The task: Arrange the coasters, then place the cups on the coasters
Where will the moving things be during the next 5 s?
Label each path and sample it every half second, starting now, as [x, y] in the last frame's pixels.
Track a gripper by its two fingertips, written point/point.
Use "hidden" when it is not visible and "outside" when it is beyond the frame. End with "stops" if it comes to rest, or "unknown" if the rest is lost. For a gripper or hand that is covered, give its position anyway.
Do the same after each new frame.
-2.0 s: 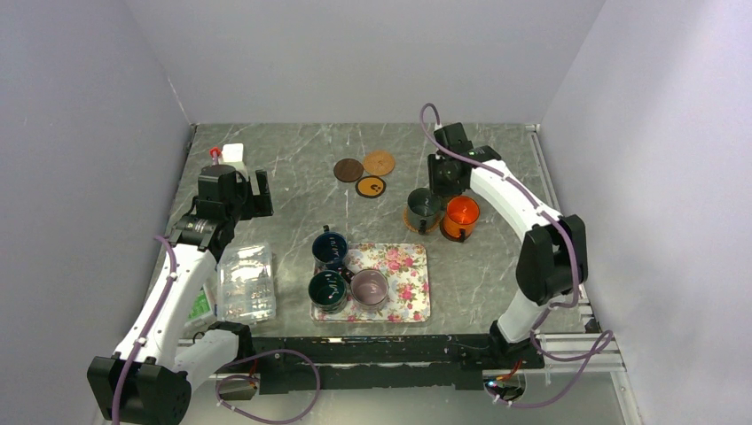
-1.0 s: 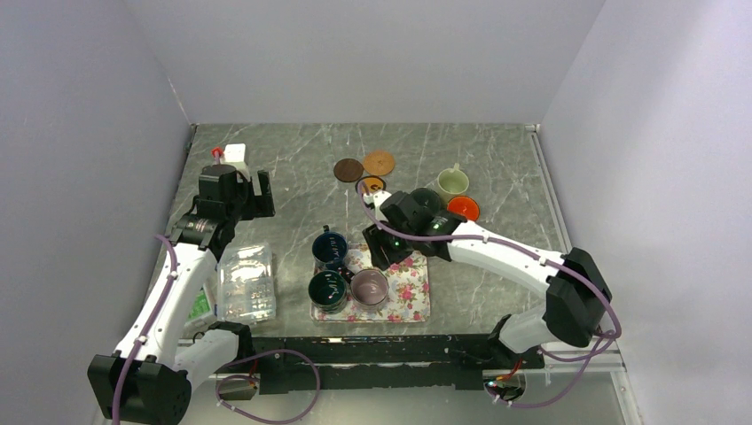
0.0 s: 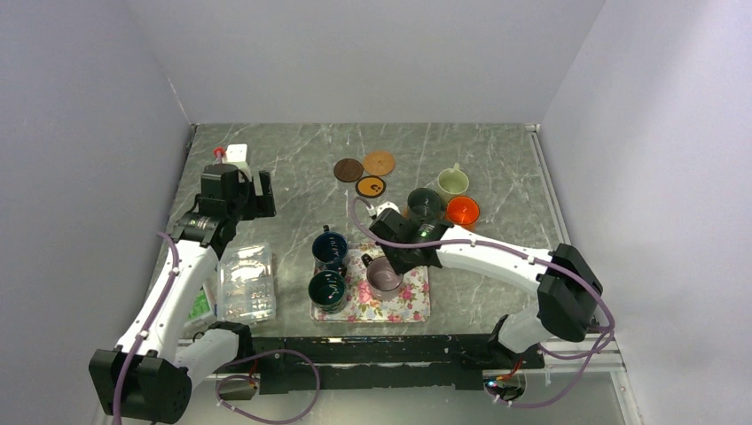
robot's right gripper: [400, 265]/[401, 264] [401, 265]/[419, 257] [388, 252]/[404, 237] [381, 257]/[392, 243] [390, 256]/[392, 253] [403, 268]/[415, 259] [388, 253]/[401, 239] [383, 261]/[394, 245] [381, 262]/[393, 246] [399, 252]/[419, 249] [397, 276]/[409, 276]

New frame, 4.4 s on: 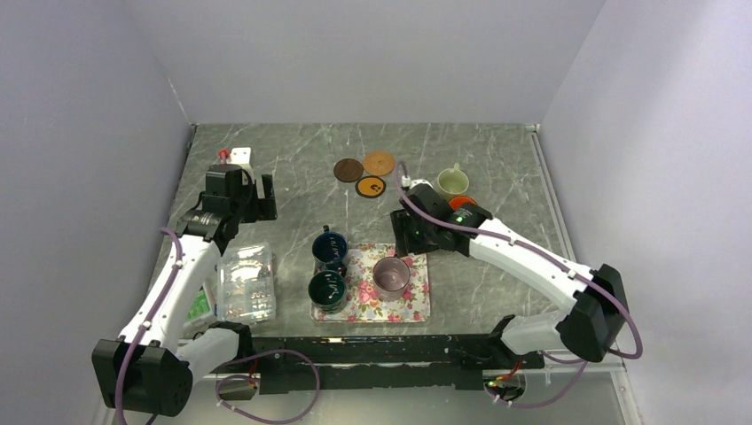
mauve mug: [391, 277] [390, 278] [385, 278] [392, 251] [388, 221] [383, 186] [379, 156] stops
robot's right gripper: [397, 250]/[418, 245] [396, 275]/[410, 275] [401, 281]/[404, 281] [411, 244]/[413, 244] [401, 183]/[402, 183] [397, 151]/[398, 150] stops

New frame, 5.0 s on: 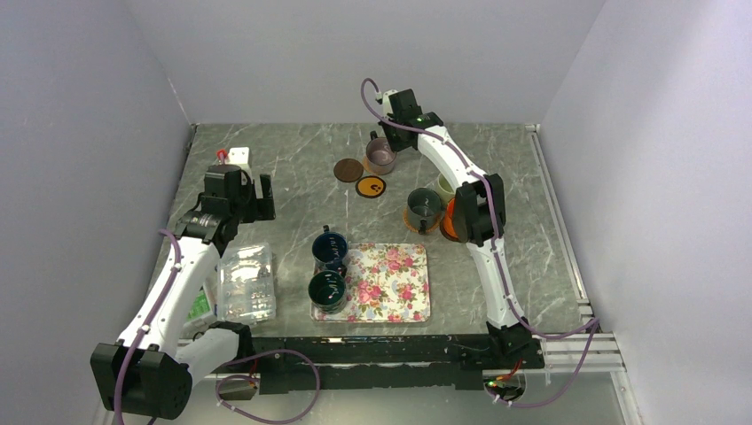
navy blue mug: [330, 250] [330, 250] [330, 250] [330, 250] [330, 250] [330, 250] [330, 250] [330, 250] [331, 254] [332, 230] [336, 188]
robot's left gripper: [236, 206]/[270, 205] [236, 206]/[270, 205] [236, 206]/[270, 205] [236, 206]/[270, 205] [236, 206]/[270, 205] [240, 204]/[274, 203] [282, 228]/[308, 224] [304, 251]/[324, 247] [317, 256]/[317, 256] [314, 237]/[314, 237] [322, 183]/[322, 183]
robot's right gripper: [393, 147]/[395, 147] [392, 145]/[394, 145] [392, 145]/[393, 145] [391, 146]/[393, 145] [387, 145]/[395, 142] [385, 141]/[405, 132] [419, 147]/[446, 141] [450, 172]/[479, 170] [459, 172]/[490, 171] [463, 174]/[495, 174] [464, 176]/[497, 175]

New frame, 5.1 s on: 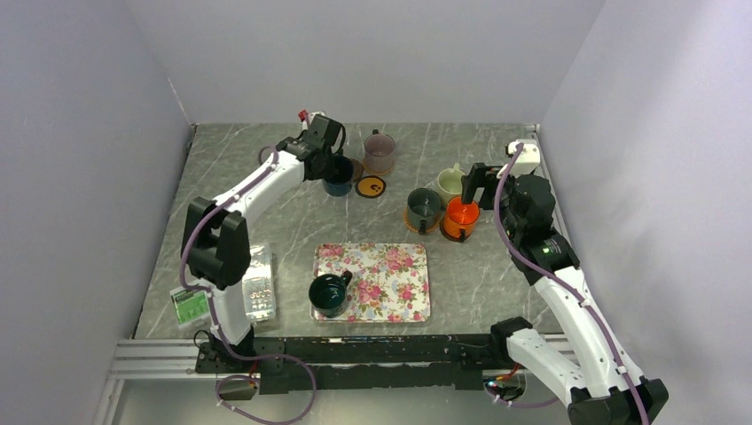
navy blue mug: [337, 175] [345, 161] stops
robot's left gripper: [324, 173]/[324, 173] [333, 157]/[333, 156] [331, 158]/[331, 158] [334, 159]/[334, 159] [334, 159]/[334, 159] [335, 159]/[335, 159] [334, 159]/[334, 159] [334, 159]/[334, 159] [333, 159]/[337, 157] [326, 151]/[342, 145] [309, 156]/[338, 158]

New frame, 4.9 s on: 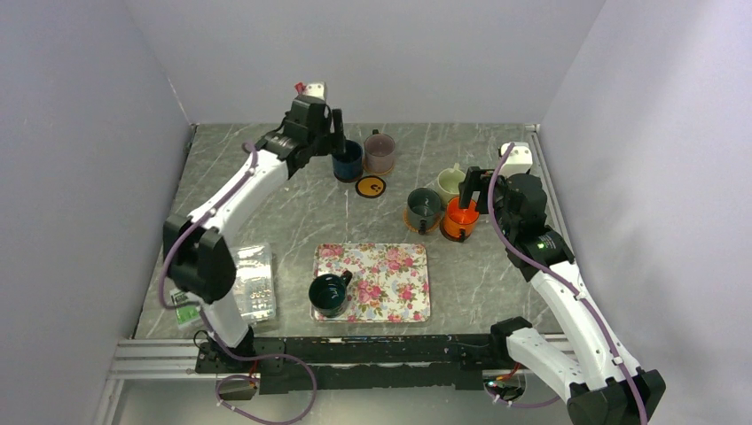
dark green mug: [329, 295] [329, 295] [329, 295] [330, 293] [332, 288] [360, 269] [378, 272] [381, 272] [380, 269] [379, 241] [378, 195]
robot's left gripper: [313, 144]/[342, 143] [291, 239]/[319, 240] [270, 242]/[298, 235] [232, 212]/[258, 201] stops
robot's right gripper: [462, 183]/[493, 183] [437, 192]/[464, 184] [353, 258]/[361, 238] [324, 276]/[329, 256] [330, 274]/[330, 272] [375, 254]/[376, 253] [386, 264]/[404, 263] [385, 255]/[400, 246] [387, 255]/[389, 253] [394, 228]/[395, 228] [396, 182]/[396, 182]

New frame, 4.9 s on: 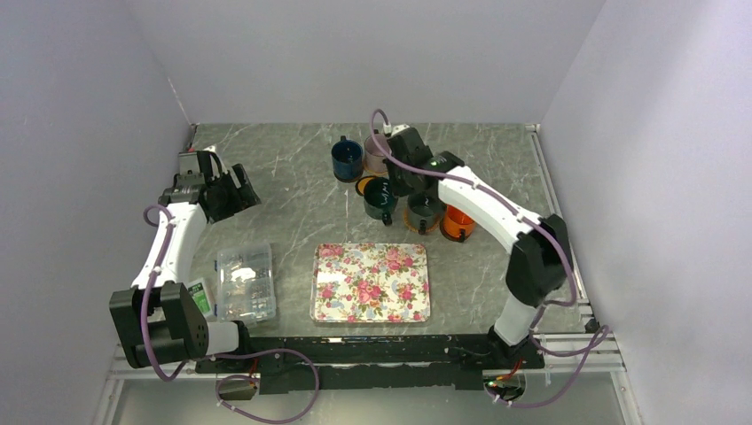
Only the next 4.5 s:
dark green mug: [380, 198] [375, 183] [370, 180] stops
robot's left gripper: [234, 212]/[260, 201] [237, 211]/[263, 202] [239, 214]/[265, 205] [239, 215]/[266, 206] [239, 215]/[266, 206] [240, 216]/[267, 207] [239, 216]/[267, 207] [236, 215]/[266, 206] [216, 204]/[249, 195] [188, 158]/[225, 149]
robot's right gripper: [397, 189]/[397, 189] [390, 173]/[390, 173] [386, 170]/[386, 170] [386, 171]/[386, 171] [387, 169]/[387, 169] [385, 167]/[385, 167] [381, 167]/[388, 165] [377, 166]/[403, 160] [445, 147]/[478, 149] [490, 160]/[528, 165]

